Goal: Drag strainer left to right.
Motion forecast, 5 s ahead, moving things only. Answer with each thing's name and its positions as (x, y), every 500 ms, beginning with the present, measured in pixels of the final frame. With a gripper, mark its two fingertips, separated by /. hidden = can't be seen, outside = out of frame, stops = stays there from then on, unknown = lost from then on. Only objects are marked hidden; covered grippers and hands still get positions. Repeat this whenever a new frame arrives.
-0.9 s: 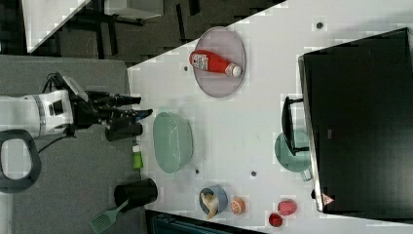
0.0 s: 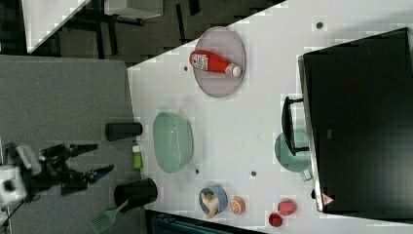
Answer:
green oval strainer: (172, 142) (172, 142) (172, 142) (173, 142) (180, 143) (187, 144) (195, 144) (212, 141) (230, 140) (239, 139) (247, 138)
black robot gripper: (97, 146)/(114, 167) (136, 152)/(145, 172) (161, 149)/(165, 171) (179, 144)/(179, 166) (185, 139)/(187, 164) (192, 135)/(194, 162) (201, 131)/(204, 159) (220, 128)/(222, 157) (240, 126)/(242, 157) (253, 123)/(254, 155) (260, 121)/(261, 154)

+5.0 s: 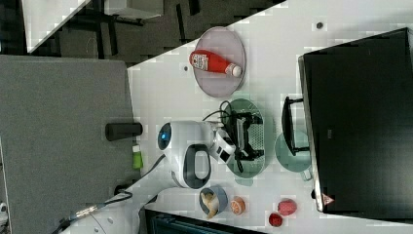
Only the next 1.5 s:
black robot gripper: (263, 120)/(264, 153) (225, 134)/(230, 166) (187, 147)/(197, 178) (150, 160)/(163, 191)

